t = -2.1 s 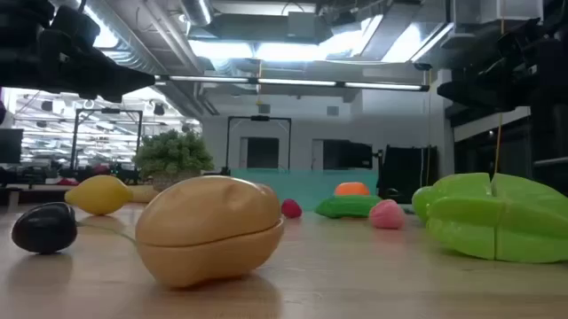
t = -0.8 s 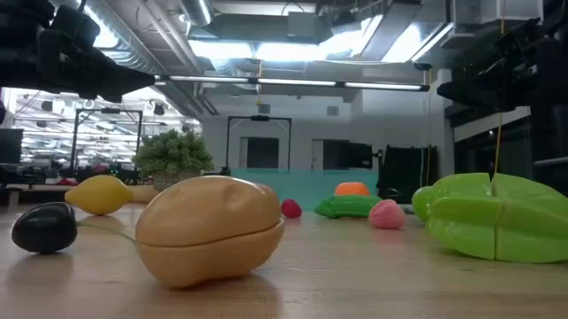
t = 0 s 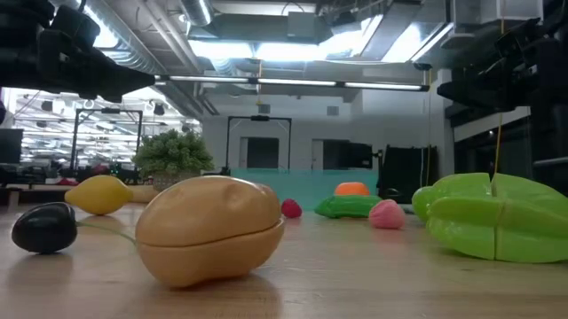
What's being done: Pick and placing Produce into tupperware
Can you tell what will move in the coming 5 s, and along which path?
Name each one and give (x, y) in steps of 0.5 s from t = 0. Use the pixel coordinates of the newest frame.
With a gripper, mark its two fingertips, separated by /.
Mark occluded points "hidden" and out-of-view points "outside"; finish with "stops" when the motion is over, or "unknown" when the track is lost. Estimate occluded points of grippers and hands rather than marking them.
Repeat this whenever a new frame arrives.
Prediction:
robot's left gripper: (154, 82)/(154, 82) (154, 82)/(154, 82) (154, 82)/(154, 82) (154, 82)/(154, 82) (154, 82)/(154, 82) (154, 82)/(154, 82) (154, 82)/(154, 82) (155, 82)/(155, 82) (156, 75)/(156, 75) (165, 60)/(165, 60) (189, 45)/(189, 45)
robot's right gripper: (440, 91)/(437, 93) (440, 90)/(437, 93) (440, 90)/(437, 93) (440, 90)/(437, 93) (440, 91)/(437, 93) (440, 90)/(438, 93) (440, 90)/(438, 93) (440, 90)/(438, 93) (441, 87)/(438, 89) (441, 64)/(438, 66) (416, 54)/(415, 56)

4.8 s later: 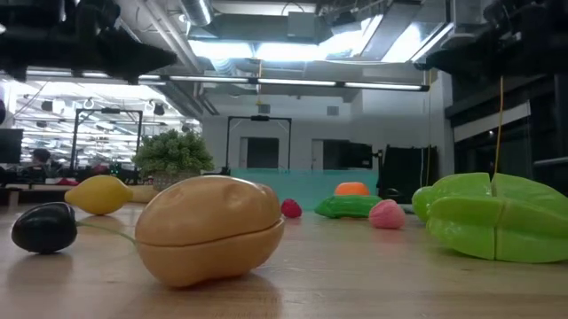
robot's left gripper: (179, 56)/(179, 56) (195, 52)/(195, 52) (189, 72)/(189, 72) (192, 81)/(190, 79) (192, 82)/(190, 80) (193, 81)/(191, 78) (194, 80)/(192, 76) (194, 81)/(192, 76) (190, 86)/(188, 80) (182, 95)/(180, 90) (181, 97)/(177, 93)
robot's right gripper: (426, 59)/(425, 61) (409, 53)/(408, 55) (414, 77)/(412, 79) (400, 85)/(396, 89) (393, 77)/(386, 87) (401, 74)/(388, 84) (413, 79)/(397, 87) (418, 85)/(400, 89) (419, 80)/(401, 89) (420, 75)/(403, 86) (430, 110)/(414, 118)

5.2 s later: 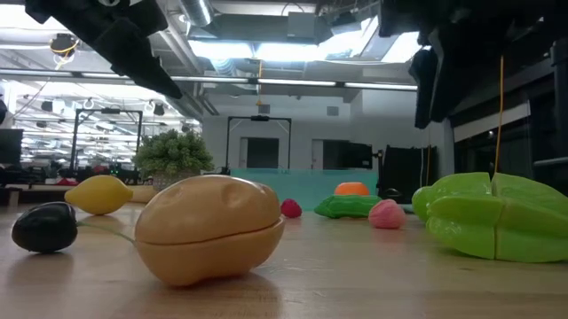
green lime: (438, 205) (438, 205) (438, 205) (438, 205) (438, 205) (438, 205) (438, 205) (438, 205) (438, 205) (438, 205) (422, 198)
robot's right gripper: (436, 123)/(422, 130) (445, 161)/(436, 161) (434, 184)/(430, 178) (434, 185)/(430, 179) (440, 212)/(436, 198) (449, 230)/(444, 217) (442, 231)/(438, 218) (433, 230)/(431, 219) (434, 229)/(433, 220) (435, 229)/(432, 219) (416, 217)/(416, 209)

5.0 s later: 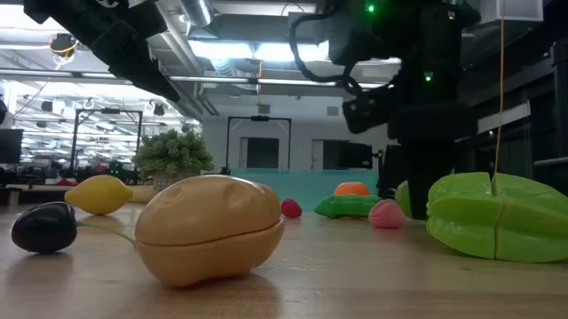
green lime: (422, 198) (394, 186) (380, 170) (365, 136) (360, 99) (356, 96) (349, 93) (348, 94) (348, 97) (341, 107) (332, 117)
robot's left gripper: (179, 100)/(175, 97) (179, 100)/(175, 97) (179, 100)/(175, 97) (179, 100)/(175, 97) (179, 100)/(175, 97) (182, 96)/(179, 92) (206, 81)/(202, 77) (204, 85)/(200, 81) (202, 91)/(204, 87) (202, 93)/(204, 90) (201, 96)/(203, 93)
robot's right gripper: (416, 217)/(416, 209) (383, 190)/(384, 188) (375, 187)/(378, 184) (351, 120)/(355, 126) (353, 93)/(358, 99) (346, 94)/(350, 101) (340, 87)/(343, 97) (340, 80)/(341, 90) (338, 87)/(342, 96) (341, 104)/(347, 111) (319, 114)/(326, 119)

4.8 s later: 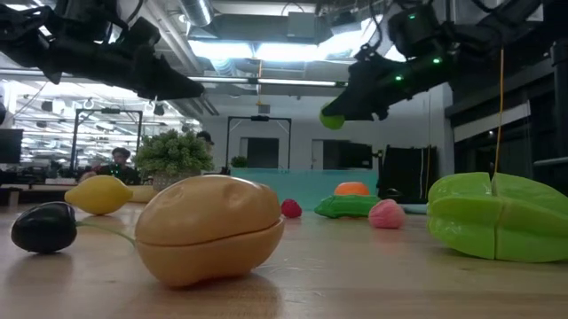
green lime: (333, 116) (331, 121) (334, 129) (332, 135) (331, 164) hidden hidden hidden hidden hidden hidden
robot's right gripper: (322, 112)/(330, 118) (325, 115)/(331, 120) (328, 128)/(332, 132) (326, 134)/(329, 138) (325, 168)/(328, 169) (327, 185)/(329, 184) (330, 186)/(332, 185) stops

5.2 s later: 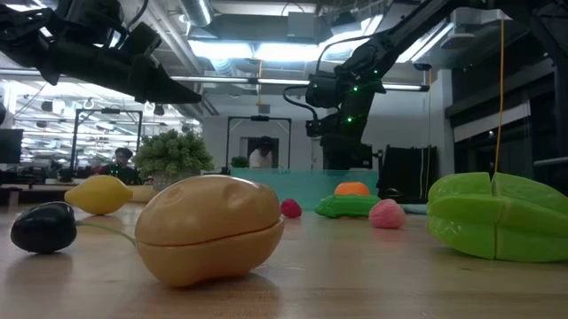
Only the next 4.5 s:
robot's left gripper: (200, 100)/(201, 99) (198, 90)/(199, 89) (189, 90)/(189, 88) (185, 93)/(184, 91) (184, 89)/(174, 84) (182, 87)/(169, 78) (167, 75)/(150, 61) (144, 85)/(127, 75) (117, 111)/(100, 109) (113, 114)/(98, 111)
robot's right gripper: (328, 185)/(333, 184) (321, 170)/(327, 169) (317, 111)/(324, 114) (341, 97)/(344, 104) (357, 89)/(353, 99) (357, 88)/(354, 101) (361, 88)/(355, 102) (367, 80)/(358, 97) (371, 74)/(360, 94) (372, 75)/(360, 94)

